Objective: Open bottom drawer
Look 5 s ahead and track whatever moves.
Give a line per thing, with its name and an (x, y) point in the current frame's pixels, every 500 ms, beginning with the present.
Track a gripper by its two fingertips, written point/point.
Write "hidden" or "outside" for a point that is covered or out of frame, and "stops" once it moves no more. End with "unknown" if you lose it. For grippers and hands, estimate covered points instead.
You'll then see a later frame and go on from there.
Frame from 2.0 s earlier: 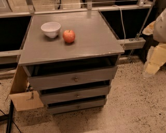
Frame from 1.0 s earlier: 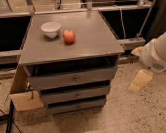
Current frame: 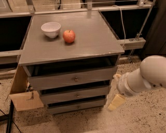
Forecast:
robot gripper with yellow fingers: (114, 76)/(109, 110) (112, 81)/(108, 113) (110, 86)/(107, 117) (108, 90)/(105, 120) (105, 95)/(104, 122) (104, 98)/(103, 124) (103, 99)/(102, 124) (101, 99)/(101, 124) (99, 100)/(100, 123) (98, 101)/(99, 123) (97, 101)/(99, 123)

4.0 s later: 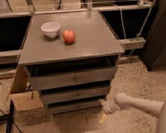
robot gripper with yellow fingers: (99, 100)/(100, 123) (98, 101)/(99, 123) (97, 101)/(99, 123) (96, 102)/(98, 123) (94, 101)/(97, 122) (92, 100)/(95, 121) (91, 99)/(94, 120) (91, 98)/(93, 119) (91, 98)/(93, 118) (92, 97)/(93, 117) (92, 96)/(92, 115)

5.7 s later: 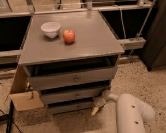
gray wooden drawer with round knob: (77, 105) (77, 105) (77, 106) (77, 106) (77, 107) (77, 107) (77, 109) (77, 110) (78, 111) (78, 112) (78, 113)
robot gripper with yellow fingers: (92, 96)/(92, 115) (92, 97)/(92, 116) (92, 97)/(92, 116) (93, 98)/(93, 117) (93, 99)/(93, 118) (94, 100)/(94, 119) (96, 102)/(96, 122) (97, 104)/(97, 124) (98, 106)/(98, 126) (99, 108)/(99, 127) (100, 109)/(100, 128)

